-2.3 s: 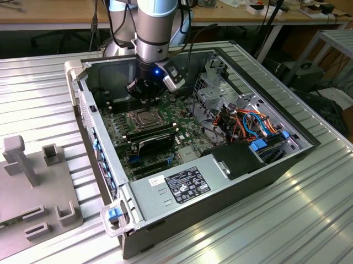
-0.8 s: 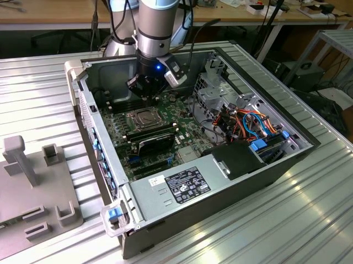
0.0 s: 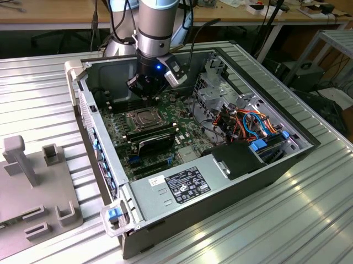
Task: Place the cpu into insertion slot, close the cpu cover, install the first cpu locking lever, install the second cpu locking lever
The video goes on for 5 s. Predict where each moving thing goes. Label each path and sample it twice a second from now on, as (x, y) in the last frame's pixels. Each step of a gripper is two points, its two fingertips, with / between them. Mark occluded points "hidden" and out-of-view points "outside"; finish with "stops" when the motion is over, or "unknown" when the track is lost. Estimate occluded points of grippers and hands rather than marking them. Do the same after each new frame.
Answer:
gripper: (148, 104)/(148, 104) (148, 104)/(148, 104) (148, 104)/(148, 104) (149, 106)/(148, 106) (149, 107)/(149, 108) (150, 107)/(150, 107) (151, 107)/(151, 107) (152, 107)/(152, 107) (152, 107)/(152, 107) (154, 109)/(153, 109) (155, 110)/(154, 110)

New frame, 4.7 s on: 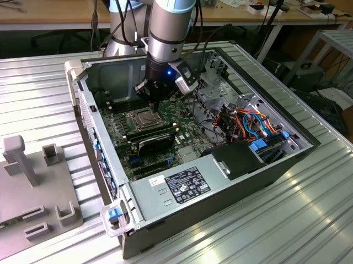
gripper: (154, 109)/(154, 109) (155, 111)/(155, 111) (157, 111)/(156, 111) (159, 110)/(158, 110) (159, 111)/(159, 111) (160, 112)/(160, 112) (161, 113)/(161, 113) (162, 114)/(162, 114) (164, 116)/(163, 116) stops

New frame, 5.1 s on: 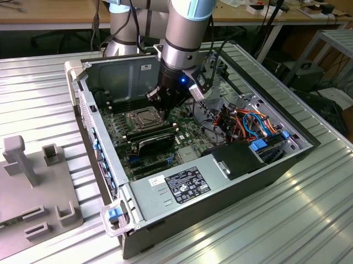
gripper: (164, 117)/(164, 117) (163, 118)/(163, 118) (163, 118)/(163, 118) (163, 118)/(163, 118) (163, 118)/(162, 118) (161, 119)/(161, 119) (160, 119)/(160, 119) (158, 119)/(158, 119) (157, 120)/(157, 120) stops

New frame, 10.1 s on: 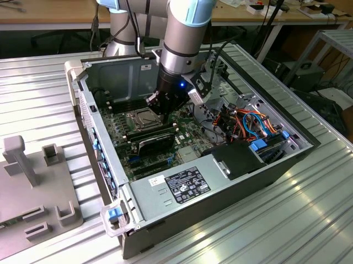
metal cpu locking lever: (162, 118) (162, 118) (161, 118) (161, 118) (160, 119) (159, 119) (157, 120) (156, 121) (155, 122) stops
gripper: (163, 121)/(163, 121) (163, 121)/(163, 121) (162, 121)/(162, 121) (160, 122)/(160, 122) (158, 123)/(158, 123) (156, 123)/(156, 123) (155, 124)/(155, 124) (153, 124)/(153, 124) (152, 125)/(152, 125) (151, 125)/(150, 125) (149, 126)/(149, 126)

